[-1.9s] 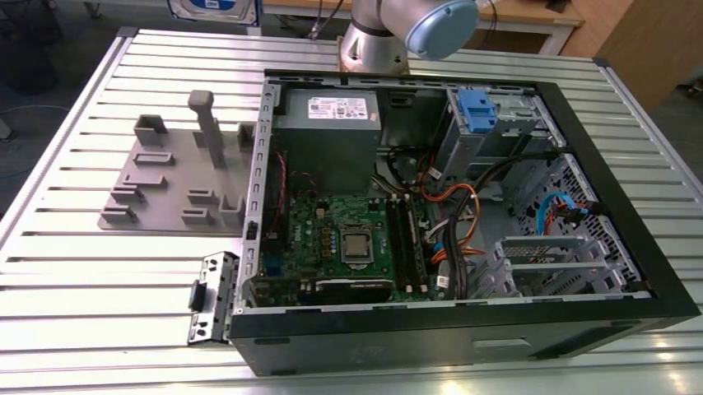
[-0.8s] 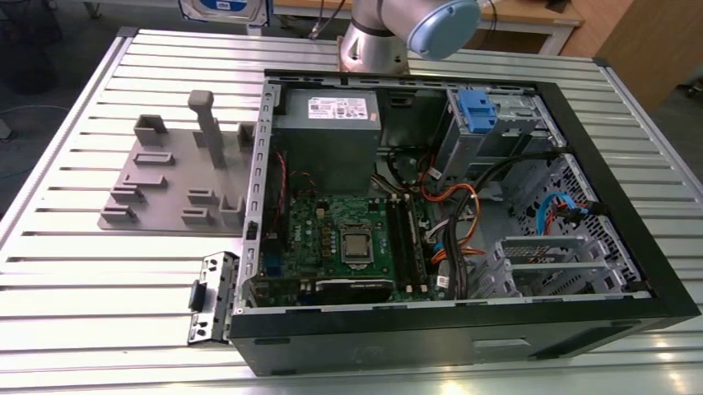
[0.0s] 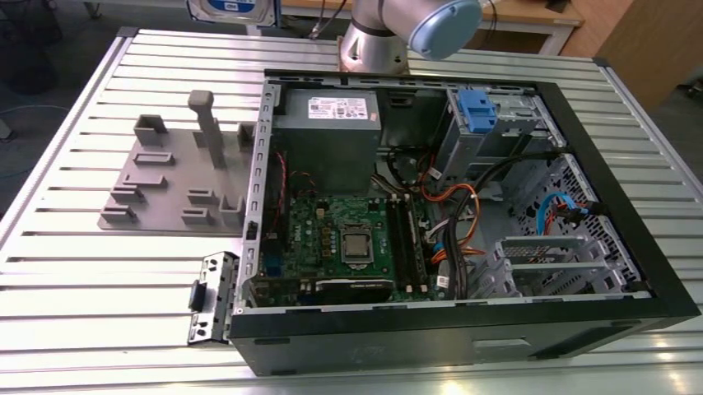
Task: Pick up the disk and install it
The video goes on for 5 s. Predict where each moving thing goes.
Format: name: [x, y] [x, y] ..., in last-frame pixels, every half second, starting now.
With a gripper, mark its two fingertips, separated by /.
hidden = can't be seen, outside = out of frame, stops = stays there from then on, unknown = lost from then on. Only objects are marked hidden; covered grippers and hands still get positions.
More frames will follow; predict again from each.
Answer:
hard disk in blue caddy: [232, 10] [237, 10] [242, 11] [246, 12] [252, 12] [257, 13] [261, 13] [265, 14] [269, 14] [273, 15] [277, 15]

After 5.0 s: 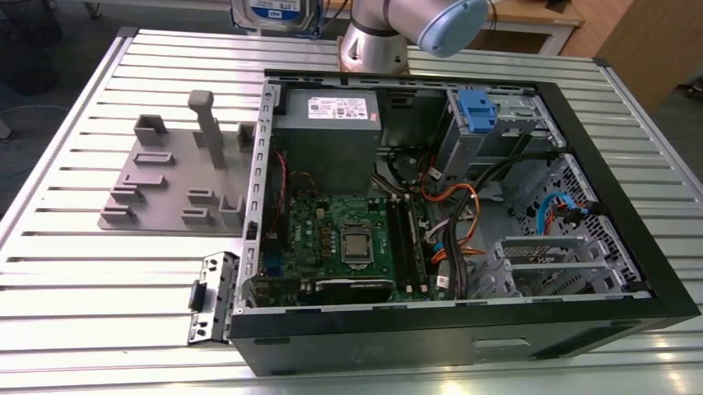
hard disk in blue caddy: [277, 15] [280, 16] [283, 17] [285, 17] [287, 18] [289, 18] [292, 18] [295, 19] [298, 20] [300, 21] [304, 21]

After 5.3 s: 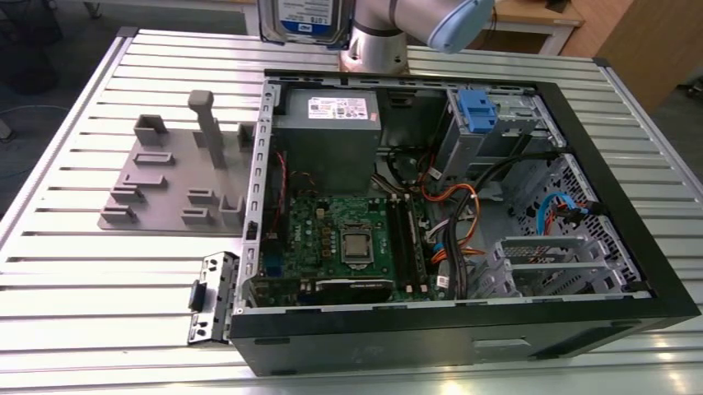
hard disk in blue caddy: [306, 22] [311, 23] [315, 25] [321, 27] [326, 29] [331, 31] [336, 33] [341, 35] [346, 37] [350, 39] [355, 41]

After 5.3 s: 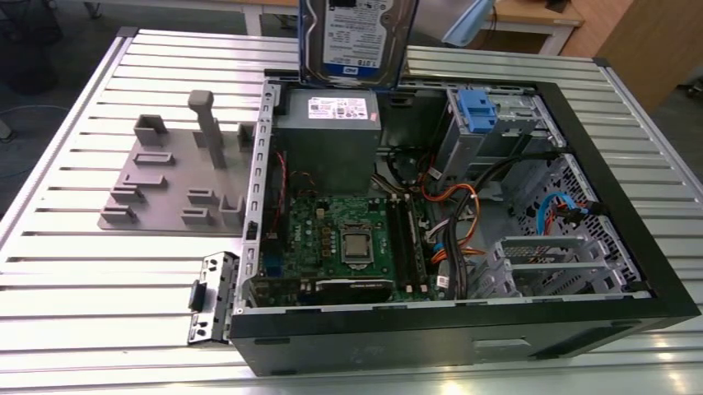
hard disk in blue caddy: [357, 43] [361, 45] [364, 47] [368, 49] [372, 50] [376, 51] [380, 53] [384, 54] [389, 55] [393, 57] [397, 59]
gripper: outside outside/[347, 2] outside/[350, 6] outside/[353, 10] outside/[357, 14] [361, 2]/[360, 19] [364, 6]/[364, 23] [368, 10]/[367, 27] [372, 13]/[372, 31] [376, 17]/[375, 35] [379, 21]/[379, 39]

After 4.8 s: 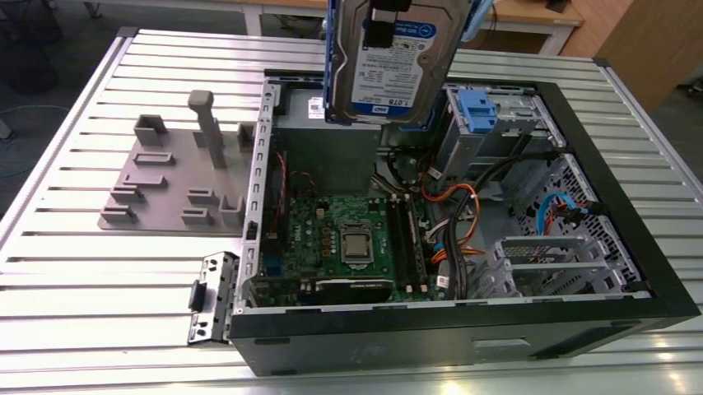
hard disk in blue caddy: [395, 58] [400, 60] [406, 62] [414, 64] [420, 68] [425, 71] [431, 74] [436, 79] [440, 84] [445, 89] [450, 94]
gripper: [378, 19]/[378, 37] [382, 23]/[382, 41] [387, 26]/[387, 45] [394, 31]/[394, 50] [399, 36]/[400, 56] [404, 41]/[406, 62] [408, 46]/[410, 67] [413, 51]/[415, 73] [417, 56]/[419, 78] [421, 62]/[424, 84] [425, 67]/[428, 90]

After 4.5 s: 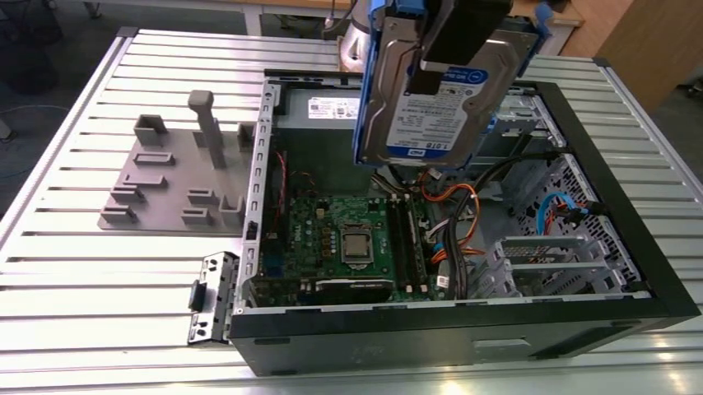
hard disk in blue caddy: [445, 89] [450, 94] [454, 100] [458, 105] [462, 109] [466, 113] [471, 119] [476, 125] [481, 129] [488, 137] [492, 142]
gripper: [421, 62]/[424, 84] [425, 67]/[428, 90] [429, 72]/[432, 96] [434, 76]/[437, 101] [438, 81]/[441, 106] [442, 85]/[446, 110] [446, 90]/[450, 116] [451, 94]/[455, 121] [456, 100]/[460, 127] [462, 107]/[467, 135] [469, 117]/[475, 147]

